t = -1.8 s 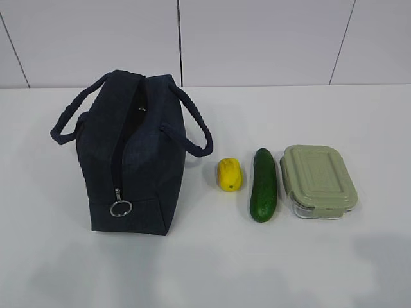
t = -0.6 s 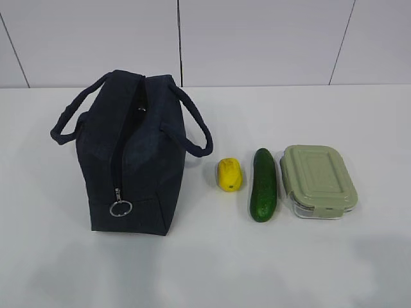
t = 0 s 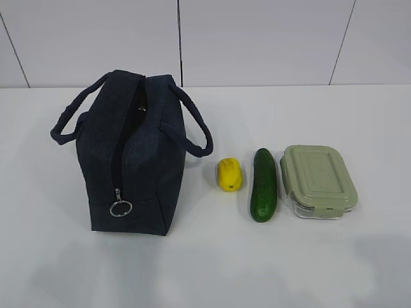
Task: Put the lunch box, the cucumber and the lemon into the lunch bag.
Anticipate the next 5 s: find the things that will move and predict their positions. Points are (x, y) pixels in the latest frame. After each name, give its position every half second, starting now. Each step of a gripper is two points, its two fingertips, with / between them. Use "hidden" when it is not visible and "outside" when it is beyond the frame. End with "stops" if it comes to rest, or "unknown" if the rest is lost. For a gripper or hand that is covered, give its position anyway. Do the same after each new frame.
robot's right gripper: outside outside outside (336, 220)/(344, 223) (341, 174)/(347, 181) (367, 165)/(373, 173) (378, 168)/(383, 175) (366, 168)/(375, 180) (350, 160)/(361, 173) (337, 167)/(347, 178) (324, 176)/(334, 187)

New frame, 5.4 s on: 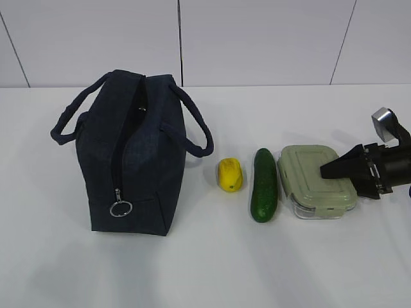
navy lunch bag: (132, 153) (132, 153) (132, 153) (132, 153) (132, 153) (132, 153) (131, 153) (121, 148) (98, 137) (114, 141) (112, 141)
robot's left gripper: outside outside outside outside outside outside (70, 126)/(89, 128) (84, 138)/(101, 141) (69, 112)/(70, 113) (87, 114)/(88, 115) (85, 113)/(86, 114)

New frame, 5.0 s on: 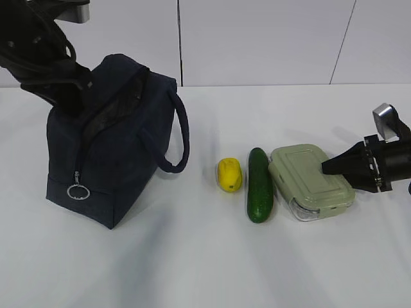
navy lunch bag: (112, 141) (110, 141) (110, 141) (110, 141) (111, 141) (114, 141) (120, 142) (120, 145) (115, 147) (116, 149) (127, 151)
green-lidded lunch box: (311, 182) (312, 177) (317, 167) (312, 146) (289, 121) (254, 95) (214, 84) (197, 102) (186, 120) (177, 132) (169, 139)
robot's left gripper: (85, 113)/(86, 114) (83, 113)/(84, 114) (82, 113)/(83, 113) (82, 113)/(84, 113) (82, 113)/(83, 113) (86, 113)/(87, 113) (107, 113)/(108, 114) (119, 112)/(121, 113) (127, 114)/(129, 114) (148, 130)/(150, 131) (160, 129)/(161, 130)
robot's right gripper: (321, 173)/(327, 184) (323, 167)/(330, 178) (326, 157)/(334, 169) (324, 139)/(332, 152) (301, 107)/(308, 120) (261, 84)/(269, 98) (223, 70)/(231, 85) (206, 95)/(214, 110) (193, 122)/(201, 136) (180, 121)/(188, 135) (169, 116)/(177, 128)

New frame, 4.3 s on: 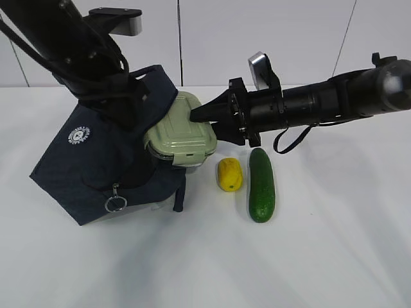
navy lunch bag: (112, 149) (122, 150) (133, 152) (136, 152) (136, 153) (135, 153) (135, 153) (135, 153) (135, 153) (135, 153) (139, 153)
green-lidded lunch box: (180, 130) (173, 136) (165, 142) hidden hidden hidden hidden hidden hidden hidden hidden
green cucumber: (262, 185) (262, 185) (262, 185) (262, 185) (262, 185) (262, 185) (262, 185) (262, 185) (264, 185) (262, 171) (232, 138)
robot's left gripper: (141, 128)/(142, 129) (154, 130)/(155, 130) (166, 126)/(168, 126) (169, 120)/(170, 121) (172, 131)/(173, 131) (172, 132)/(173, 133) (171, 132)/(172, 133) (171, 133)/(172, 133) (170, 135)/(171, 135) (170, 136)/(171, 136) (175, 135)/(176, 135)
robot's right gripper: (185, 119)/(193, 133) (174, 116)/(181, 129) (160, 123)/(170, 134) (152, 146)/(161, 156) (150, 146)/(162, 157) (180, 124)/(190, 137) (239, 111)/(254, 121) (256, 153)/(277, 155) (248, 174)/(268, 177) (245, 176)/(262, 179) (207, 123)/(220, 130)

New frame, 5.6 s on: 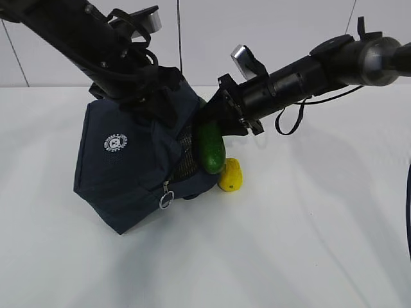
green cucumber: (209, 135) (183, 129) hidden hidden hidden hidden hidden hidden hidden hidden hidden
yellow lemon: (229, 175) (229, 175) (229, 175) (229, 175) (229, 175) (229, 175) (229, 175) (231, 175) (227, 156) (214, 122) (188, 132)
robot's left gripper: (183, 127)/(185, 127) (183, 125)/(185, 125) (183, 125)/(184, 125) (183, 125)/(184, 125) (180, 128)/(181, 128) (178, 131)/(179, 131) stops
robot's right gripper: (188, 126)/(197, 136) (160, 110)/(167, 121) (143, 125)/(155, 141) (182, 114)/(192, 131) (222, 128)/(239, 136) (219, 172)/(242, 172) (213, 175)/(238, 173) (214, 182)/(236, 181) (226, 160)/(241, 158) (195, 124)/(209, 127) (170, 131)/(184, 138)

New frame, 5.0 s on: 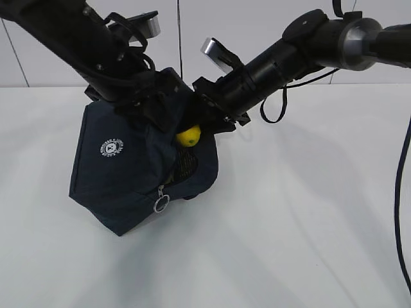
navy lunch bag: (141, 153) (141, 153) (141, 153) (141, 153) (141, 153) (143, 153) (177, 137) (234, 138) (232, 140) (231, 142) (230, 143)
yellow lemon: (187, 132) (188, 132) (181, 144) (180, 146) (180, 147) (181, 147) (198, 120) hidden hidden hidden hidden
robot's left gripper: (178, 132)/(179, 133) (178, 132)/(179, 133) (178, 133)/(179, 133) (177, 134)/(178, 134) (177, 134)/(178, 134) (178, 134)/(179, 135) (198, 127)/(199, 126) (236, 122)/(238, 122) (227, 130)/(247, 123) (201, 73)/(227, 67) outside
robot's right gripper: (171, 132)/(184, 138) (168, 129)/(185, 138) (174, 127)/(191, 136) (213, 123)/(230, 133) (198, 141)/(214, 150) (197, 149)/(198, 150) (218, 105)/(218, 105) (249, 88)/(250, 88) (244, 84)/(257, 90) outside/(266, 3) outside

